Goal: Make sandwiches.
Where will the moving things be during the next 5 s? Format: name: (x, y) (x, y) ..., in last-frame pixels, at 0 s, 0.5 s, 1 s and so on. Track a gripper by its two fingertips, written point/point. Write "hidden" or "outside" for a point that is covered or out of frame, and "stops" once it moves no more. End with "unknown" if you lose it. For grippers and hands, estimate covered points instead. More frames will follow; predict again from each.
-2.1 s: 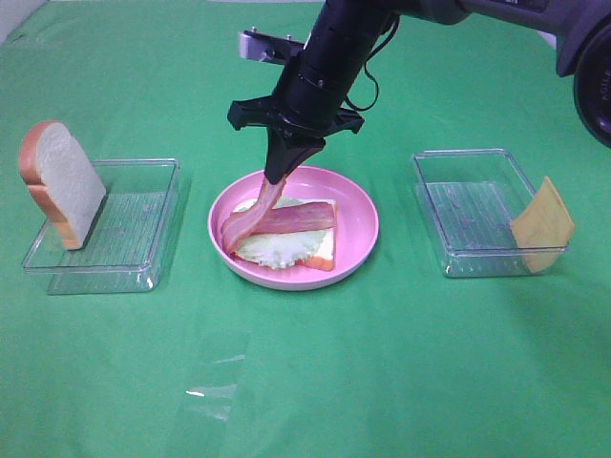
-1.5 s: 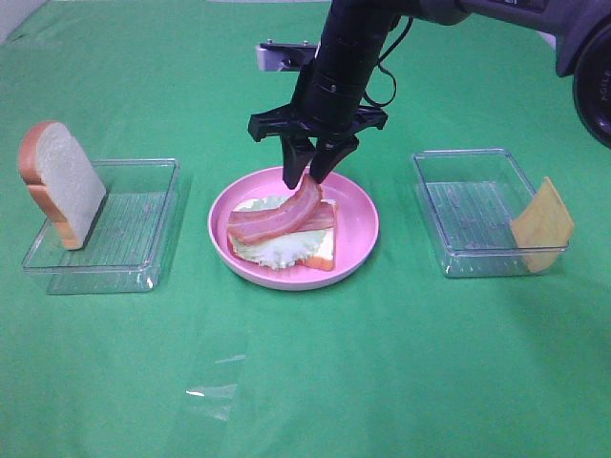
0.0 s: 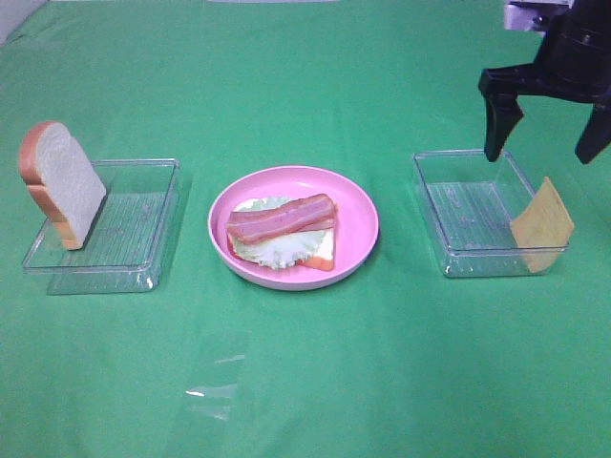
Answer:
yellow cheese slice: (542, 225) (542, 225) (542, 225) (542, 225) (539, 225) (544, 227) (515, 152) (369, 105) (230, 132) (236, 176) (268, 208)
right gripper: (492, 161)/(583, 163) (515, 199)/(601, 202) (519, 221)/(594, 222) (535, 222)/(579, 222) (551, 222)/(564, 222) (563, 226)/(570, 225) (534, 149)/(539, 152) (388, 100)/(393, 106) (247, 123)/(251, 131) (254, 169)/(258, 176) (291, 208)/(296, 213)

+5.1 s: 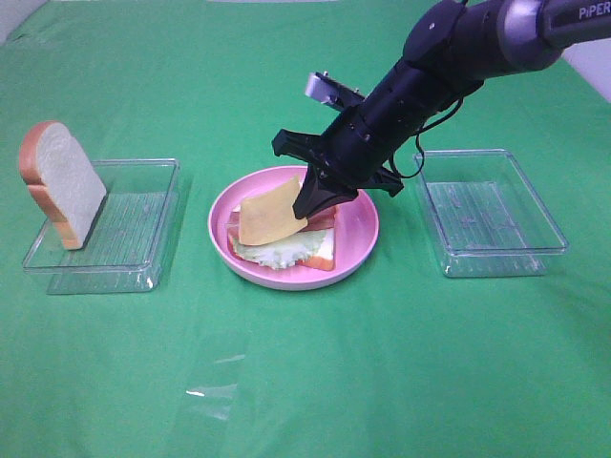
right gripper: (296, 213)/(301, 218) (296, 186)/(360, 192) (431, 106)/(511, 104) outside outside outside outside outside outside outside outside

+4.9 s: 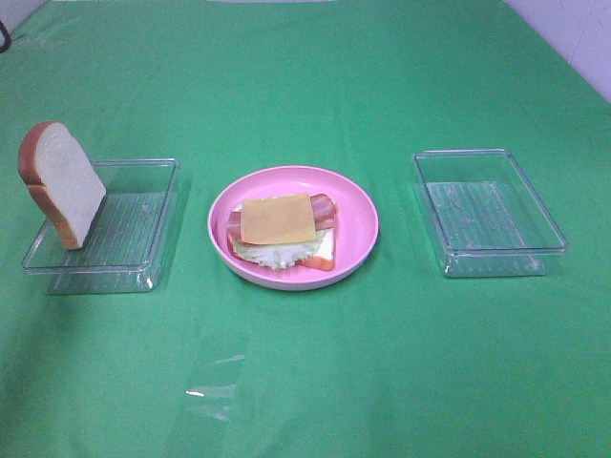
white bread slice: (62, 184) (62, 184) (62, 184) (62, 184) (62, 184) (53, 145) (60, 110) (173, 108) (263, 150) (291, 186) (293, 194)
left gripper: outside (53, 132)/(0, 128) (76, 174)/(0, 172) (66, 184)/(13, 180) (56, 186)/(26, 182) (45, 145)/(15, 142) (49, 110)/(21, 108) (160, 111)/(133, 116) (252, 153)/(227, 159) (284, 186)/(259, 194) (287, 193)/(263, 202)

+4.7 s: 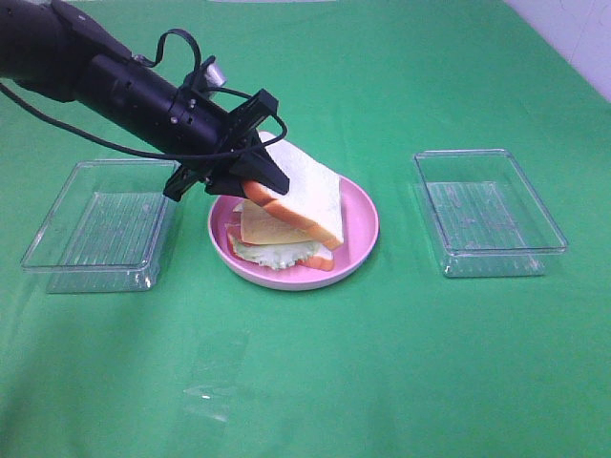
white bread slice: (294, 191) (292, 195) (287, 203) (281, 211) (276, 219) stops
left gripper: (287, 191)/(263, 199) (287, 194)/(263, 203) (237, 174)/(191, 177) (184, 153)/(115, 149) (130, 132)/(39, 120) (7, 123)/(0, 112) outside outside outside outside outside

